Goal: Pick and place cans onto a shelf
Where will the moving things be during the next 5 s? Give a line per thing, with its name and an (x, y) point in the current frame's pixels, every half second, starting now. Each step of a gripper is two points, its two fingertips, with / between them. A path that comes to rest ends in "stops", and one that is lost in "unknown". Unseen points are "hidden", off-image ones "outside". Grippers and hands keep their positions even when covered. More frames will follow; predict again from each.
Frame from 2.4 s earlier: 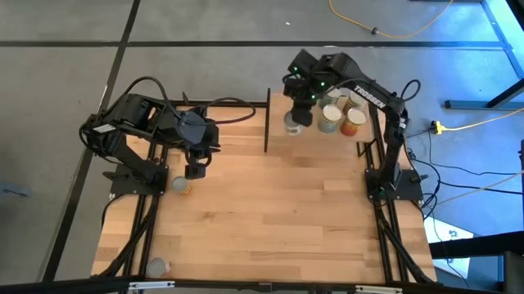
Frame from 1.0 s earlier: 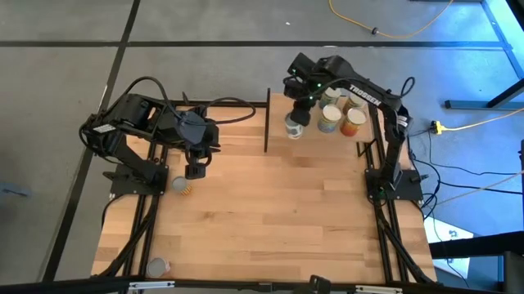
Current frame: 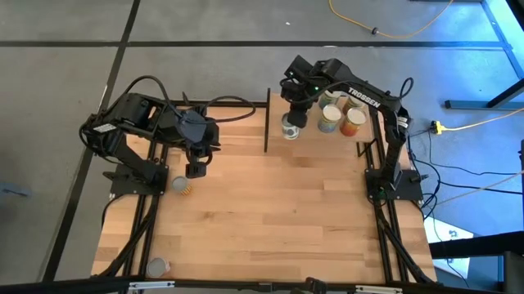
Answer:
light green labeled can: (291, 127) (294, 160) (296, 194) (301, 203) (303, 212) (307, 219) (310, 226) (313, 234) (316, 247) (320, 259) (323, 270)
robot's left gripper: (220, 146)/(220, 150) (220, 146)/(220, 150) (221, 147)/(221, 150) (231, 163)/(231, 166) (267, 188)/(266, 191) (274, 208)/(273, 211) (287, 221)/(286, 223) (301, 229)/(300, 231) (299, 236)/(298, 238) (301, 256)/(300, 258) (317, 267)/(315, 269)
robot's right gripper: (290, 115)/(290, 114) (291, 116)/(292, 113) (294, 111)/(295, 108) (319, 131)/(318, 128) (325, 168)/(326, 166) (324, 198)/(325, 196) (325, 208)/(326, 206) (329, 217)/(331, 216) (331, 227)/(333, 226) (335, 242)/(338, 242) (330, 258)/(332, 258)

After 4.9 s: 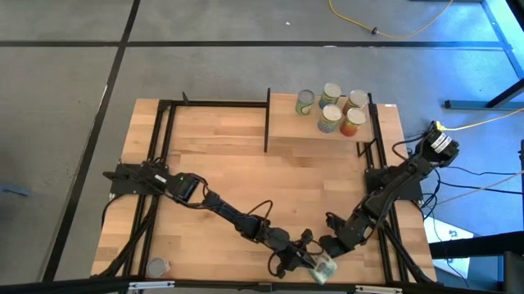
light green labeled can: (323, 269) (325, 272) (325, 273) (325, 273) (325, 273) (317, 266) (302, 253) (286, 238) (270, 229) (256, 229) (249, 230)
robot's left gripper: (316, 267)/(314, 269) (319, 259)/(318, 261) (318, 257)/(316, 259) (314, 246)/(313, 249) (309, 244)/(308, 246) (307, 243)/(306, 246) (297, 246)/(296, 248) (273, 252)/(272, 254) (264, 233)/(263, 235) (257, 244)/(257, 247) (250, 251)/(251, 254)
robot's right gripper: (331, 257)/(333, 257) (329, 258)/(331, 257) (329, 251)/(331, 250) (342, 264)/(342, 261) (342, 290)/(341, 286) (327, 282)/(326, 278) (312, 267)/(312, 263) (313, 260)/(313, 257) (293, 230)/(293, 226) (279, 211)/(280, 208) (269, 218)/(269, 215)

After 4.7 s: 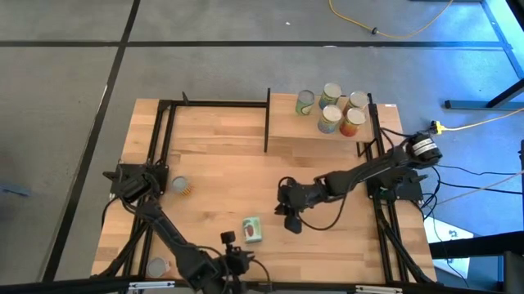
light green labeled can: (252, 229) (248, 230) (244, 231) (242, 231) (237, 232) (229, 233) (219, 234) (212, 233) (206, 233) (202, 232) (199, 231)
robot's left gripper: (255, 252)/(255, 254) (246, 251)/(247, 254) (241, 248)/(241, 250) (239, 250)/(239, 252) (240, 248)/(241, 251) (229, 253)/(229, 256) (219, 248)/(220, 251) (211, 243)/(211, 246) (210, 246)/(210, 248) (201, 241)/(201, 243) (200, 242)/(200, 244)
robot's right gripper: (275, 213)/(275, 210) (269, 219)/(269, 216) stops

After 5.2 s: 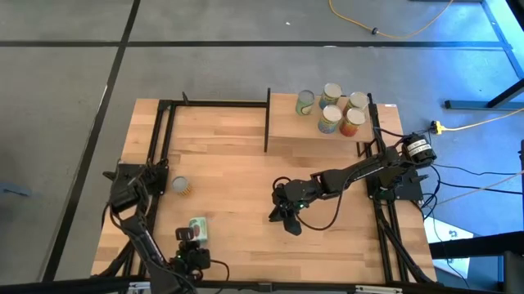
light green labeled can: (198, 230) (197, 227) (197, 226) (197, 220) (197, 213) (200, 206) (201, 219) (203, 225) (216, 223) (232, 212) (240, 211)
robot's left gripper: (198, 240)/(199, 243) (196, 233)/(197, 235) (197, 233)/(197, 235) (196, 229)/(197, 231) (195, 223)/(195, 225) (196, 216)/(197, 216) (194, 221)/(194, 221) (192, 228)/(192, 228) (206, 219)/(206, 219) (227, 201)/(227, 201) (237, 204)/(237, 204)
robot's right gripper: (269, 221)/(269, 218) (269, 221)/(269, 218) (269, 221)/(269, 218) (269, 221)/(269, 218) (269, 220)/(269, 217) (268, 218)/(268, 215) (268, 218)/(268, 215) (269, 223)/(268, 220) (283, 207)/(282, 203) (304, 179)/(304, 176) (307, 178)/(306, 175)

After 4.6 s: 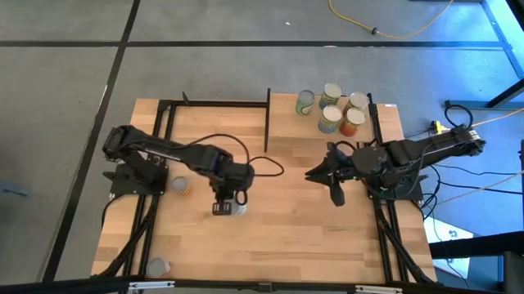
robot's left gripper: (230, 199)/(230, 199) (238, 205)/(238, 205) (244, 202)/(244, 205) (244, 190)/(244, 193) (224, 183)/(224, 186) (216, 184)/(216, 187) (214, 182)/(215, 185) stops
robot's right gripper: (305, 179)/(305, 175) (307, 179)/(307, 175) (307, 180)/(307, 176) (305, 187)/(304, 183) (276, 213)/(274, 209) (256, 221)/(254, 218) (251, 219)/(250, 216) (249, 215)/(247, 212) (248, 217)/(246, 214) (249, 210)/(249, 209) (257, 200)/(257, 200)

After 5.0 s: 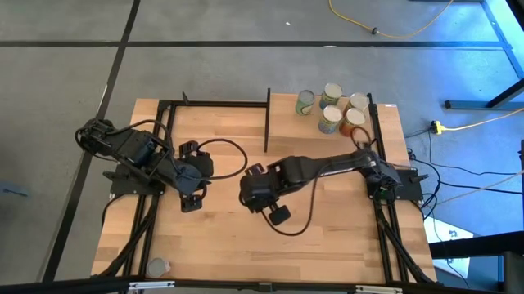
light green labeled can: hidden hidden (302, 130) (307, 125) (307, 123) stops
robot's left gripper: (211, 180)/(211, 183) (210, 180)/(210, 183) (214, 169)/(214, 172) (218, 151)/(218, 154) (218, 150)/(218, 152) (216, 150)/(216, 152) (199, 181)/(200, 183) (181, 186)/(183, 188) (179, 191)/(181, 193) stops
robot's right gripper: (257, 200)/(257, 200) (284, 164)/(284, 164) (305, 131)/(305, 131) (304, 126)/(304, 126) (306, 126)/(307, 123) (306, 120)/(306, 114) (308, 109)/(309, 102) (310, 104)/(310, 97) (306, 105)/(307, 98) stops

